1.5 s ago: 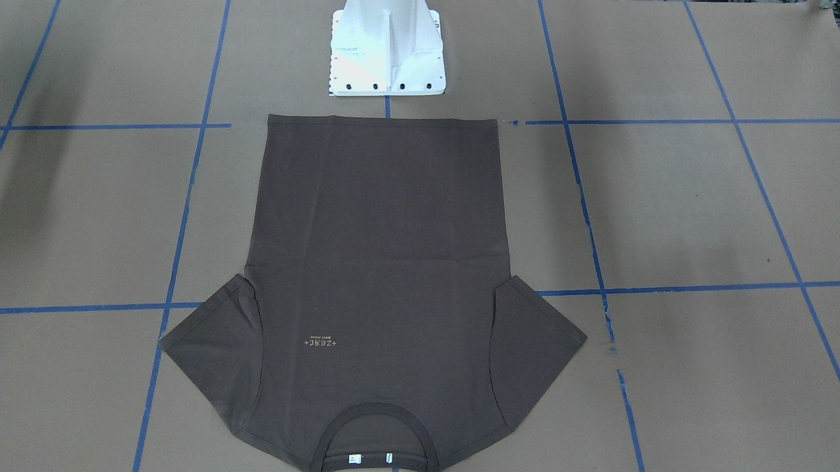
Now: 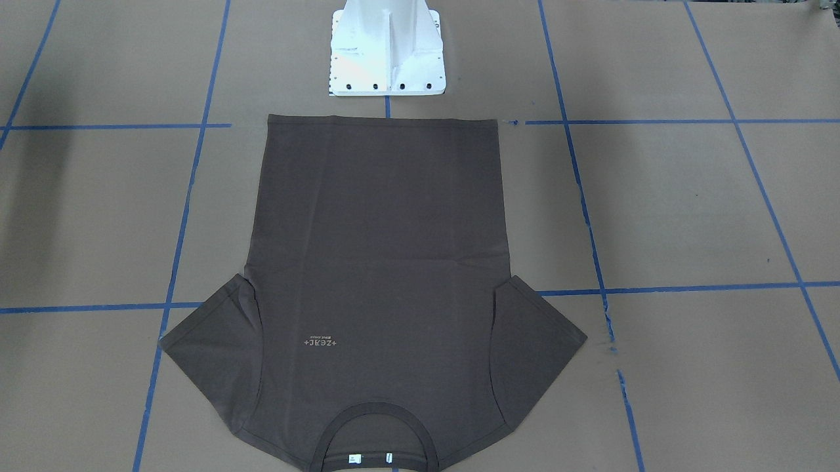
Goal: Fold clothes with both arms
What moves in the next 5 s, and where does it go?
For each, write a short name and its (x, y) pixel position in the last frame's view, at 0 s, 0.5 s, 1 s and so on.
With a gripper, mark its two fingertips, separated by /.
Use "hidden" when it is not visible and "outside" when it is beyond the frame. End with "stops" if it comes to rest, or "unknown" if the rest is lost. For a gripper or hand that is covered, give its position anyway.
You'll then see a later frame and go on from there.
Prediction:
robot's right gripper: outside outside (52, 281)/outside (171, 332)/(126, 339) (183, 343)/(148, 347) (182, 346)/(149, 349) (182, 347)/(151, 350) (178, 349)/(165, 350) (172, 349)/(168, 349) (174, 349)/(159, 350) (175, 349)/(156, 350)

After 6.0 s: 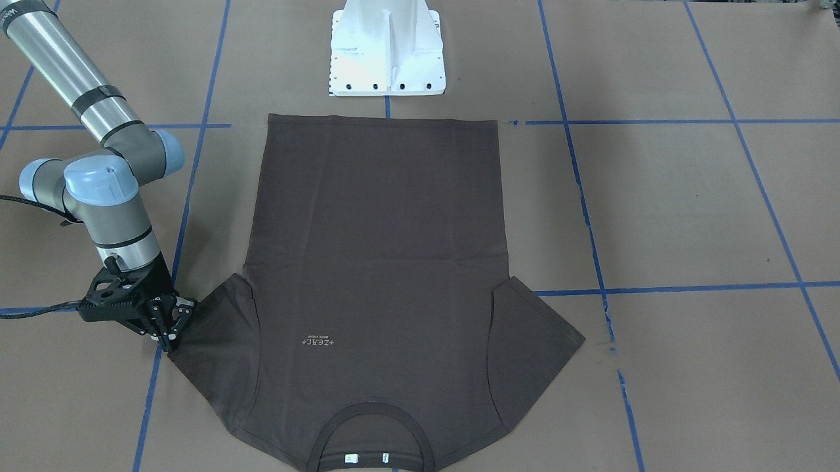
robot's left gripper: outside outside outside outside outside (765, 247)/(708, 223) (678, 296)/(633, 291) (632, 338)/(610, 341) (611, 345)/(590, 348) (593, 339)/(573, 341) (589, 338)/(570, 340)
robot's right gripper: (173, 348)/(172, 348) (200, 346)/(199, 346) (261, 334)/(259, 334) (293, 334)/(288, 335) (298, 325)/(246, 327) (206, 294)/(140, 307) (138, 276)/(70, 295) (125, 273)/(58, 291) (123, 272)/(56, 290) stops

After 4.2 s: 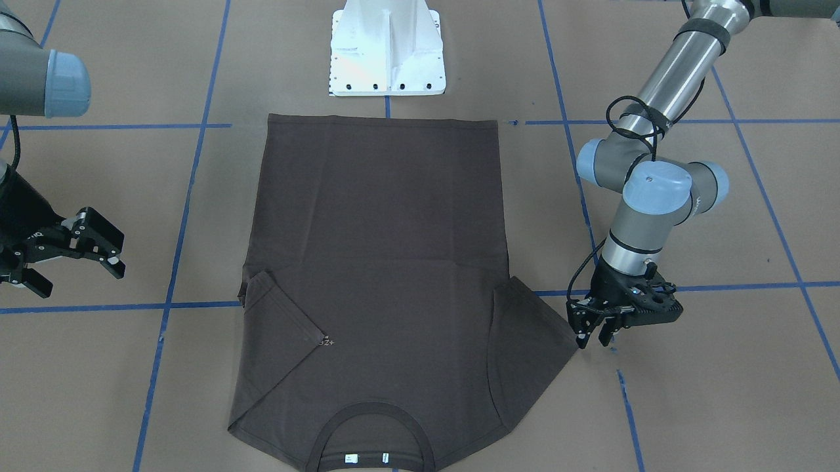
robot's left gripper: (602, 342)/(581, 345) (590, 338)/(570, 340) (589, 338)/(570, 340) (583, 339)/(572, 340) (573, 339)/(573, 339) (587, 345)/(580, 345) (599, 345)/(572, 344) (595, 344)/(569, 343) (592, 342)/(567, 342) (587, 340)/(564, 340) (574, 340)/(571, 340)

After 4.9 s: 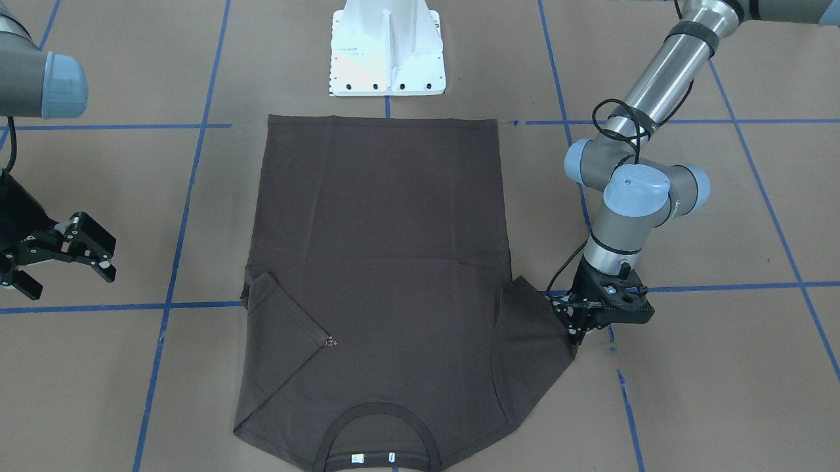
robot's left gripper: (577, 340)/(570, 340) (554, 343)/(553, 343) (490, 333)/(489, 334) (483, 321)/(459, 324) (504, 293)/(454, 293) (503, 222)/(455, 212) (491, 160)/(449, 152) (494, 135)/(461, 133) (490, 127)/(468, 127) stops
robot's right gripper: (112, 278)/(44, 294) (112, 278)/(44, 294) (112, 278)/(44, 294) (115, 277)/(47, 293) (166, 256)/(104, 267) (265, 183)/(213, 188) (293, 127)/(250, 130) (282, 114)/(244, 119) stops

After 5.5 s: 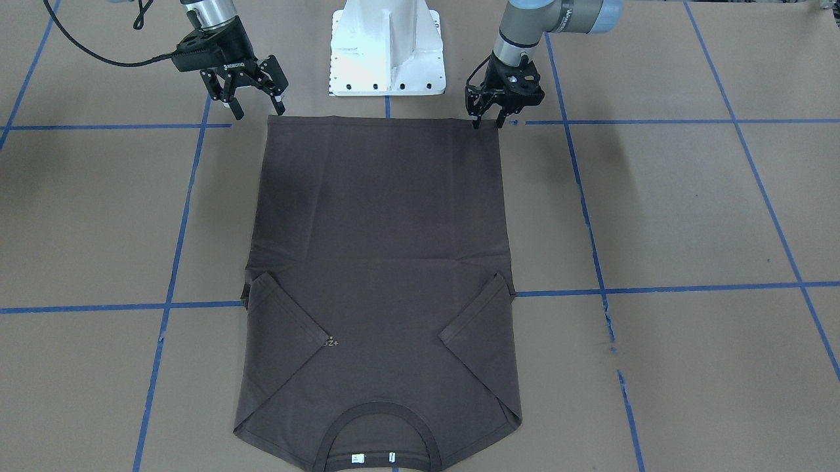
robot's left gripper: (497, 127)/(475, 128) (497, 127)/(475, 128) (497, 127)/(476, 128) (485, 127)/(485, 127) (481, 116)/(480, 116) (478, 113)/(477, 113) stops
robot's right gripper: (281, 115)/(243, 119) (282, 115)/(244, 119) (282, 115)/(244, 119) (283, 114)/(245, 118) (289, 117)/(261, 115) (286, 120)/(261, 114) (283, 126)/(259, 120) stops

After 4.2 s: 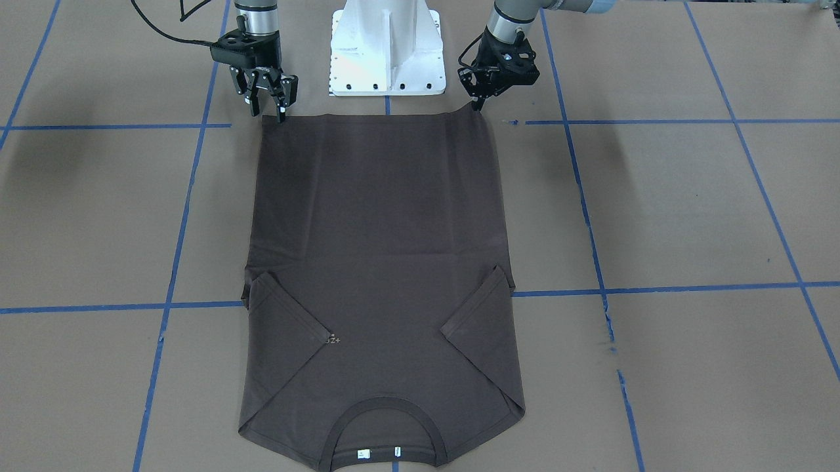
dark brown T-shirt: (379, 290) (379, 289) (379, 289) (380, 284) (380, 276) (385, 231) (391, 189) (394, 222) (397, 255) (400, 263) (402, 263)
robot's left gripper: (475, 110)/(474, 110) (474, 109)/(474, 109) (473, 107)/(473, 107) (473, 106)/(472, 106) (470, 95)/(470, 95) (484, 14)/(483, 14) (496, 33)/(495, 33) (541, 135)/(540, 135) (549, 240)/(548, 241) (546, 294)/(545, 294) (543, 299)/(541, 300)
robot's right gripper: (282, 122)/(258, 116) (279, 122)/(255, 116) (278, 124)/(256, 118) (270, 123)/(269, 123) (272, 103)/(271, 102) (266, 28)/(265, 28) (250, 43)/(248, 43) (256, 137)/(255, 136) (260, 237)/(259, 236) (276, 294)/(274, 293) (275, 307)/(273, 306)

